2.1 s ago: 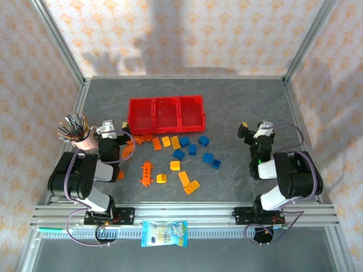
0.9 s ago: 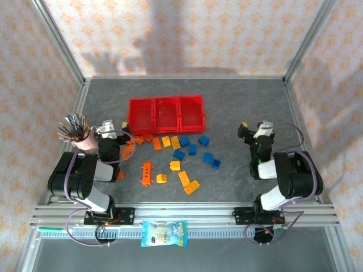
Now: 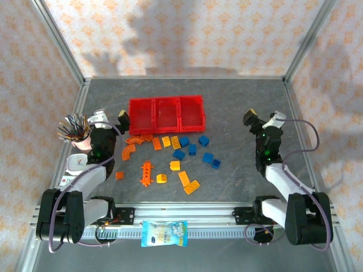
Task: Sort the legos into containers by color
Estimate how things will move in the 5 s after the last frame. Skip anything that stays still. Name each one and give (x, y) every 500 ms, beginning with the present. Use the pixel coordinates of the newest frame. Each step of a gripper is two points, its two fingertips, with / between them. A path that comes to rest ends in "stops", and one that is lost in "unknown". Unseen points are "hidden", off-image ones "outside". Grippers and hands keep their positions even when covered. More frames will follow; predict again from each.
robot's left gripper: (102, 116)/(122, 111) (110, 122)/(126, 113) (113, 143)/(130, 133) (114, 154)/(132, 145) (123, 156)/(138, 150) (123, 157)/(136, 152) (125, 158)/(134, 155) (125, 155)/(131, 153) (124, 140)/(129, 138) (135, 120)/(140, 119) (138, 114)/(147, 112)
robot's right gripper: (252, 111)/(270, 119) (240, 116)/(254, 125) (209, 132)/(225, 136) (179, 146)/(196, 146) (173, 147)/(190, 147) (173, 146)/(190, 146) (173, 146)/(190, 146) (172, 146)/(190, 146) (170, 134)/(188, 134) (173, 127)/(191, 127) (174, 126)/(193, 127)

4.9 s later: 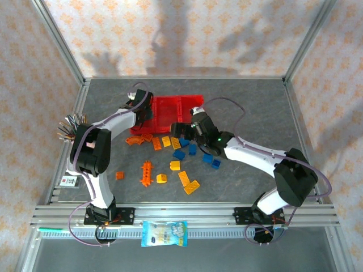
short orange brick: (147, 137) (147, 137) (147, 137) (147, 137) (147, 137) (148, 136) (148, 136) (148, 135) (149, 135) (152, 134) (155, 135)
robot's left gripper: (138, 115)/(146, 112) (134, 113)/(144, 110) (121, 139)/(137, 133) (121, 150)/(140, 144) (125, 146)/(143, 142) (129, 143)/(142, 141) (130, 143)/(140, 141) (125, 140)/(140, 136) (121, 138)/(139, 134) (131, 138)/(148, 135) (132, 143)/(147, 140)
robot's right gripper: (174, 127)/(193, 127) (173, 126)/(192, 126) (169, 139)/(187, 138) (171, 142)/(189, 142) stops

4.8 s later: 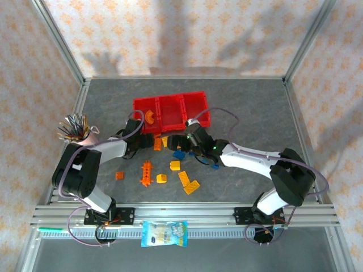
orange arch brick: hidden hidden hidden hidden (145, 143) hidden hidden (146, 114) stops
robot's left gripper: (134, 141)/(149, 139) (132, 143)/(147, 140) (135, 146)/(152, 144) (137, 148)/(148, 147) (139, 149)/(145, 148) (137, 145)/(142, 144) (140, 114)/(146, 113) (137, 109)/(146, 106) (119, 143)/(134, 136) (113, 167)/(130, 157) (115, 175)/(132, 165)
robot's right gripper: (170, 140)/(189, 140) (170, 140)/(189, 140) (170, 140)/(189, 140) (170, 140)/(189, 140) (170, 140)/(189, 140) (170, 138)/(189, 137) (171, 134)/(191, 133) (173, 133)/(192, 132) (170, 147)/(188, 144) (160, 163)/(178, 158) (160, 163)/(178, 159)

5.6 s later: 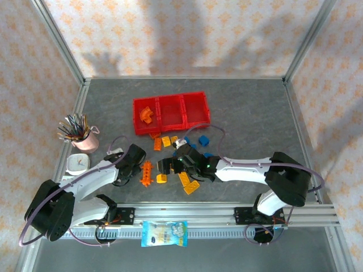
robot's left gripper: (118, 175)/(132, 168) (121, 175)/(133, 168) (122, 173)/(130, 168) (125, 170)/(130, 167) (137, 128)/(142, 126) (139, 110)/(148, 107) (137, 108)/(148, 104) (135, 130)/(149, 127) (135, 163)/(150, 159) (140, 172)/(154, 170) (143, 173)/(149, 172)
robot's right gripper: (161, 164)/(178, 159) (161, 164)/(178, 159) (161, 164)/(178, 160) (158, 162)/(176, 157) (171, 140)/(190, 139) (177, 134)/(197, 134) (178, 132)/(197, 131) (173, 146)/(192, 142) (174, 161)/(192, 157) stops

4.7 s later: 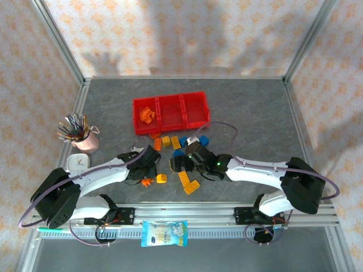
long orange chassis brick: (147, 173) (147, 171) (147, 136) (148, 117) (149, 113) (149, 116) stops
robot's left gripper: (141, 173)/(152, 171) (143, 172)/(148, 171) (141, 135)/(146, 134) (142, 106)/(147, 105) (139, 105)/(150, 103) (138, 117)/(152, 115) (143, 147)/(158, 145) (148, 150)/(161, 149) (151, 149)/(158, 149) (153, 150)/(158, 150) (147, 145)/(159, 145)
robot's right gripper: (174, 161)/(192, 157) (173, 161)/(192, 157) (177, 141)/(196, 140) (182, 134)/(201, 135) (180, 131)/(199, 132) (181, 138)/(200, 138) (178, 152)/(196, 151) (178, 149)/(196, 149) stops

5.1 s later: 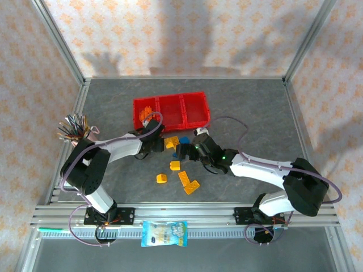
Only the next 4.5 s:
red three-compartment tray: (171, 113) (172, 110) (174, 108) stops
orange curved brick: (147, 117) (148, 113) (150, 109) (152, 107) (152, 107) (152, 107) (152, 107) (152, 107) hidden hidden
orange arch brick: (145, 113) (146, 110) (148, 107) (150, 105) (150, 105) (150, 105) (150, 105) (150, 105) hidden hidden
small orange square brick: (151, 114) hidden hidden (157, 106) (157, 106) (157, 106) (157, 106) (157, 106) hidden hidden
long orange chassis brick: (149, 116) (150, 113) (152, 110) (154, 108) (154, 108) (154, 108) (154, 108) (154, 108) hidden (154, 108)
robot's left gripper: (145, 144)/(159, 144) (146, 130)/(165, 132) (150, 126)/(168, 130) (149, 127)/(168, 130) (145, 129)/(160, 128) (144, 133)/(160, 130) (148, 133)/(158, 131) (146, 130)/(155, 128) (148, 103)/(157, 102) (140, 104)/(155, 101)
robot's right gripper: (179, 148)/(197, 148) (179, 148)/(198, 148) (179, 148)/(197, 148) (179, 148)/(197, 148) (179, 148)/(197, 148) (179, 148)/(197, 148) (180, 147)/(198, 148) (181, 145)/(200, 146) (183, 140)/(201, 141) (183, 141)/(202, 141)

